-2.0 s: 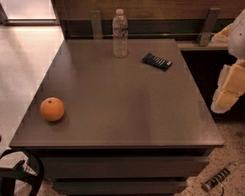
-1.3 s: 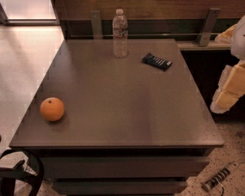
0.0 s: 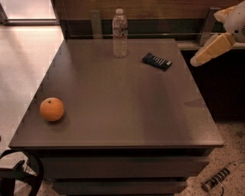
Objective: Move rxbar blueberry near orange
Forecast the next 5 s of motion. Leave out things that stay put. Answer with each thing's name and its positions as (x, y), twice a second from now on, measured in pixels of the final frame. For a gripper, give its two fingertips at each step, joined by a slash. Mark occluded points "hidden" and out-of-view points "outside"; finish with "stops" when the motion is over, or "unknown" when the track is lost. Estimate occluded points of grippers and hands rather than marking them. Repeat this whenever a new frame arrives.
robot gripper with yellow fingers: (194, 62)/(216, 15) (188, 62)/(209, 22) (183, 62)/(204, 28) (179, 63)/(200, 32) (172, 63)/(194, 36) (165, 67)/(186, 42) (159, 72)/(179, 49) (155, 74)/(174, 53) (153, 73)/(172, 53) (153, 68)/(167, 54) (157, 62)/(163, 56)

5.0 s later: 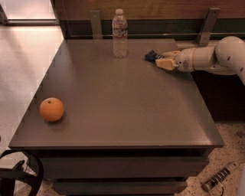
dark blue RXBAR snack bar: (159, 60) (159, 60) (159, 60) (159, 60) (159, 60) (159, 60) (159, 60) (159, 60) (157, 60) (159, 54) (164, 49)
robot gripper with yellow fingers: (157, 62)/(163, 56) (157, 62)/(163, 56) (157, 62)/(163, 56) (157, 62)/(163, 56) (157, 62)/(163, 56) (157, 62)/(163, 56) (157, 62)/(163, 56) (157, 62)/(163, 56) (156, 62)/(161, 55) (158, 56)/(163, 49) (163, 52)/(168, 44)

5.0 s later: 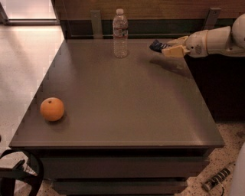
dark blue RXBAR snack bar: (164, 49) (167, 48) (168, 49) (162, 53) (151, 62) (141, 70) (140, 71) (136, 76) (129, 83) (115, 92) (98, 102)
robot gripper with yellow fingers: (163, 52)/(168, 44) (167, 51)/(171, 42) (168, 52)/(171, 42) (163, 58)/(165, 46) (154, 67)/(152, 54) (146, 75)/(140, 61) (145, 77)/(138, 62) (140, 81)/(134, 67) (134, 89)/(127, 74) (120, 98)/(114, 82) (104, 107)/(97, 91)

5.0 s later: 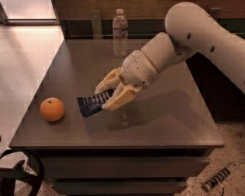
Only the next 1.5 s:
dark blue RXBAR snack bar: (98, 102) (89, 107) (85, 109) (97, 117)
robot gripper with yellow fingers: (104, 107)/(97, 91) (96, 111)/(88, 96) (92, 113)/(84, 98) (95, 118)/(84, 99)

